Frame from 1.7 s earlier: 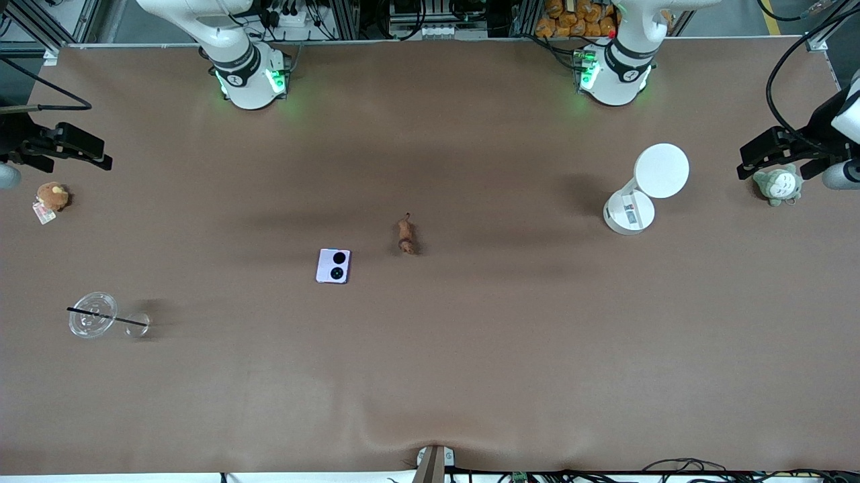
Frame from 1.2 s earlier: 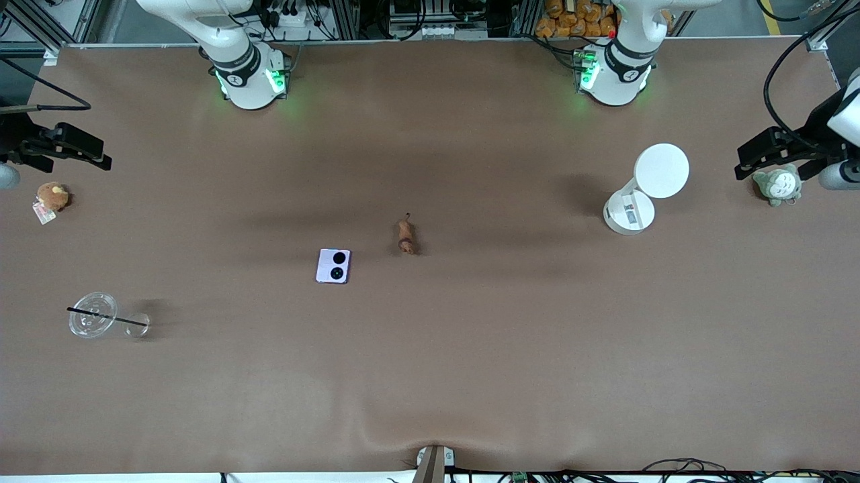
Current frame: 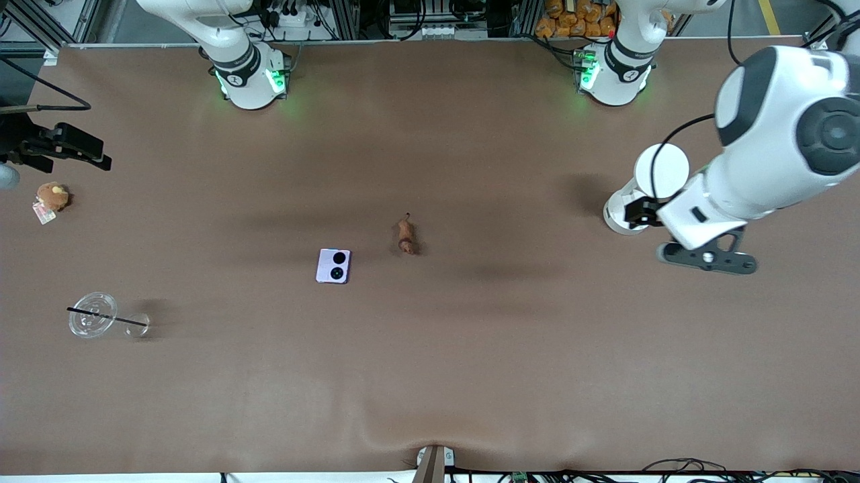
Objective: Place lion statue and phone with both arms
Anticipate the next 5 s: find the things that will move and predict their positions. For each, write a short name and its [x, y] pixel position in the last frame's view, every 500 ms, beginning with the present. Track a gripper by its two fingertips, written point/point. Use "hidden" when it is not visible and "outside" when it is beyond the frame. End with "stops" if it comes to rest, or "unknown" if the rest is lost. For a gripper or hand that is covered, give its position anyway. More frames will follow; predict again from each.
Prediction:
brown lion statue: [406, 235] [406, 235] [406, 235] hidden hidden [406, 235] [406, 235] [410, 234] [458, 224] [511, 212] [547, 209]
robot's left gripper: [632, 226]/[682, 234] [546, 236]/[591, 247] [464, 242]/[507, 246] [414, 234]/[453, 233] [399, 233]/[435, 233] [392, 232]/[427, 230] [397, 230]/[414, 229] [405, 232]/[416, 232] [443, 222]/[455, 221] [507, 205]/[519, 205] [541, 205]/[553, 205]
robot's right gripper: [55, 168]/[108, 165] [54, 168]/[107, 165] [51, 171]/[105, 168] [73, 204]/[124, 202] [107, 211]/[154, 211] [180, 249]/[224, 247] [240, 269]/[281, 263] [276, 278]/[313, 269] [310, 275]/[345, 271] [316, 272]/[350, 271] [317, 269]/[351, 269]

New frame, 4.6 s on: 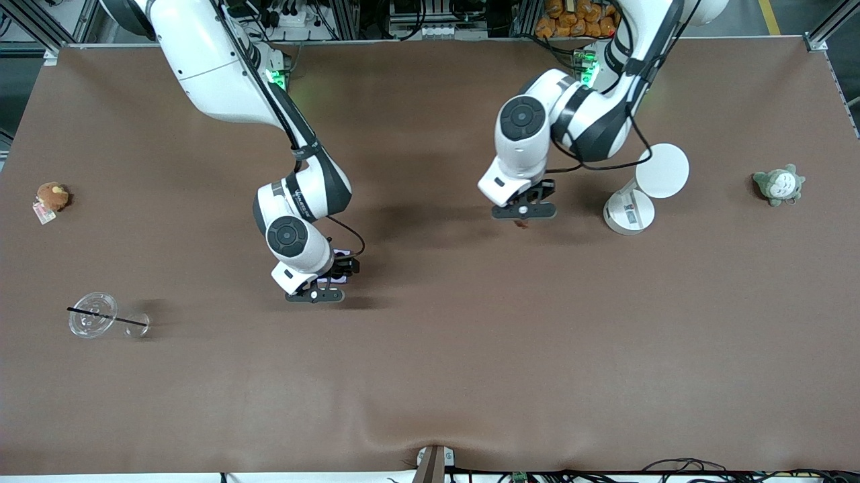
brown lion statue: [520, 209] [552, 210] [568, 213] [584, 217] stops
lavender flip phone: [333, 266] [332, 266] [322, 272] [312, 277] [232, 296] [192, 314] [178, 321] [183, 325] stops
robot's left gripper: [515, 203]/[528, 203] [552, 206]/[563, 206] [575, 209]/[587, 209] [581, 212]/[592, 213] [574, 215]/[585, 216] [566, 214]/[586, 216] [563, 216]/[600, 219] [575, 216]/[617, 217] [633, 225]/[680, 218] [692, 211]/[743, 212] [734, 202]/[792, 201]
robot's right gripper: [316, 272]/[350, 271] [316, 268]/[350, 268] [322, 265]/[351, 267] [304, 274]/[333, 277] [219, 295]/[253, 298] [170, 314]/[203, 316] [161, 326]/[194, 328] [169, 327]/[201, 328] [167, 329]/[202, 332] [166, 334]/[203, 337] [149, 321]/[189, 321]

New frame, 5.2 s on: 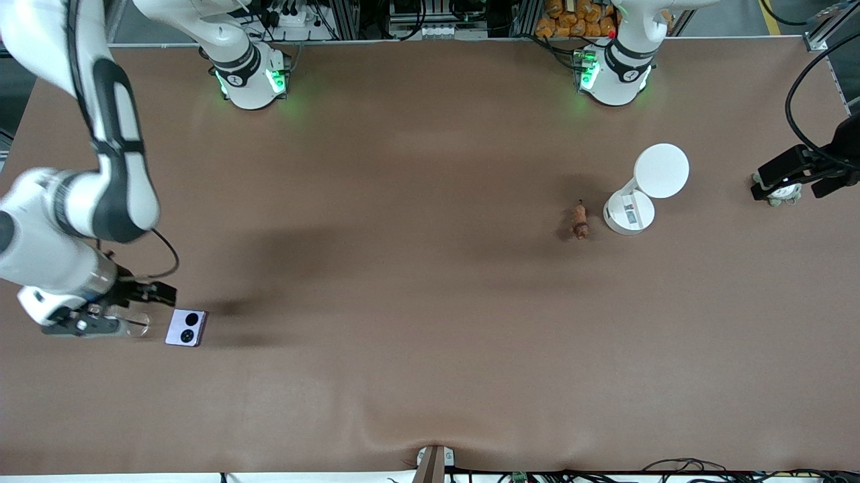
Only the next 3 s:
robot's left gripper: [757, 197]/[813, 194] [766, 169]/[829, 164] [770, 167]/[831, 160] [768, 168]/[828, 162] [754, 167]/[812, 161] stops
robot's right gripper: [129, 304]/[172, 303] [84, 258]/[128, 254] [68, 207]/[118, 202] [57, 166]/[110, 163] [46, 161]/[99, 159] [43, 169]/[95, 168] [38, 170]/[92, 169]

